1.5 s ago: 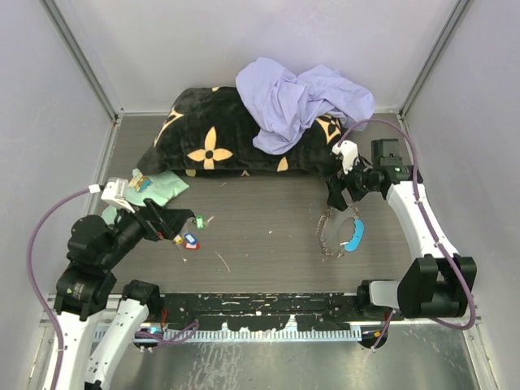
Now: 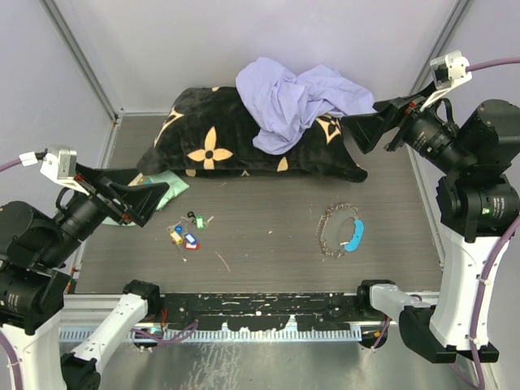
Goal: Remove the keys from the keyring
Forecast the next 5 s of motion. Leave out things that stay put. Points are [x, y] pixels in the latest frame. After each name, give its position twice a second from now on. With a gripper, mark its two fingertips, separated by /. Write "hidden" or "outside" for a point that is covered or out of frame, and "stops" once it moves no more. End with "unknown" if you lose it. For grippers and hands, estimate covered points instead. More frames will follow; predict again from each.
robot's left gripper: [142, 168]/[169, 180] [144, 170]/[171, 182] [145, 171]/[172, 183] [145, 171]/[172, 184] [145, 172]/[172, 184] [146, 172]/[173, 185] [146, 172]/[173, 185] [148, 173]/[175, 185] [152, 178]/[178, 189] stops
robot's right gripper: [344, 117]/[375, 104] [343, 119]/[372, 106] [342, 121]/[371, 107] [342, 121]/[371, 108] [342, 121]/[371, 108] [342, 122]/[370, 108] [342, 122]/[370, 109] [342, 122]/[370, 109] [340, 126]/[368, 114] stops

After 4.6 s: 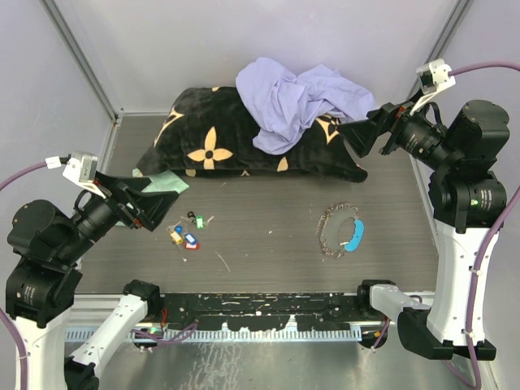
robot's right gripper: [340, 125]/[368, 113] [340, 125]/[368, 113] [340, 125]/[368, 113] [340, 125]/[368, 113] [340, 126]/[368, 113] [340, 126]/[368, 113] [340, 126]/[368, 113] [340, 126]/[369, 113] [339, 128]/[367, 113] [333, 129]/[356, 109] [342, 114]/[370, 96]

